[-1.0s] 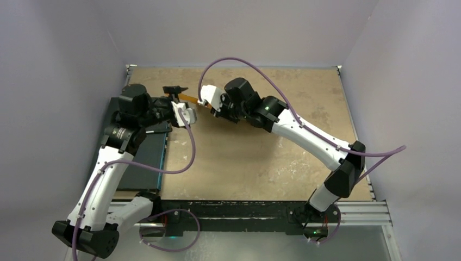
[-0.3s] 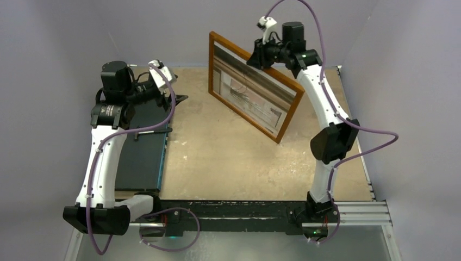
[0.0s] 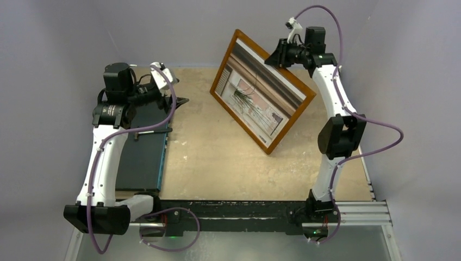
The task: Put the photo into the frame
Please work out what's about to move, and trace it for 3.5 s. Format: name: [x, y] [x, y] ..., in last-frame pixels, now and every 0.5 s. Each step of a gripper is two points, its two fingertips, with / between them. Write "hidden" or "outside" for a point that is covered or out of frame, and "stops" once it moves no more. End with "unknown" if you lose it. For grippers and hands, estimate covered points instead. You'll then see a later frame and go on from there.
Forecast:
wooden picture frame with photo: [259, 92] [246, 134] [247, 139] stops
robot's left gripper: [180, 81]/[189, 98] [183, 102]/[189, 116] [181, 114]/[188, 127] [173, 111]/[186, 119] [162, 122]/[179, 126] [159, 119]/[177, 121] stops
robot's right gripper: [265, 63]/[267, 62] [270, 112]/[272, 114] [270, 117]/[281, 123] [292, 100]/[307, 108] [306, 108]/[323, 117] [310, 110]/[329, 117] [298, 113]/[318, 115] [299, 110]/[319, 113]

